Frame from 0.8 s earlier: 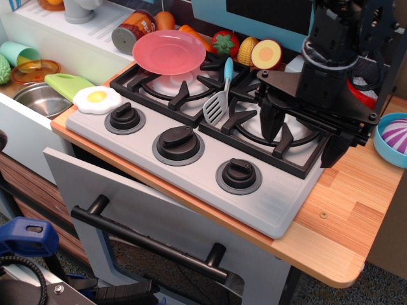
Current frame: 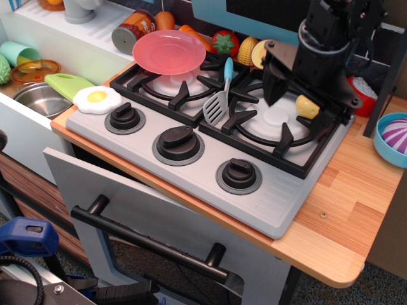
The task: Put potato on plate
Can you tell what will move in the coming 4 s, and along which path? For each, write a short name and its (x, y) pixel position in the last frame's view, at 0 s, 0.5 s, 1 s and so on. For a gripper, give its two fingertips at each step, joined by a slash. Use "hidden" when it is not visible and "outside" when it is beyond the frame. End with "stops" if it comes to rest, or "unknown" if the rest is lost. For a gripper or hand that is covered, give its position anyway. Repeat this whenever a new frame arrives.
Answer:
yellow toy potato: (316, 105) (316, 105) (316, 105) (314, 102) (301, 86) (288, 70) (225, 36) (170, 35) (157, 47)
black robot gripper: (270, 105)/(315, 135) (283, 102)/(323, 133) (296, 99)/(330, 130) (306, 93)/(333, 125) (297, 76)/(321, 106) (289, 59)/(308, 88) (231, 29)/(245, 57) (177, 28)/(190, 55) (170, 29)/(186, 59)

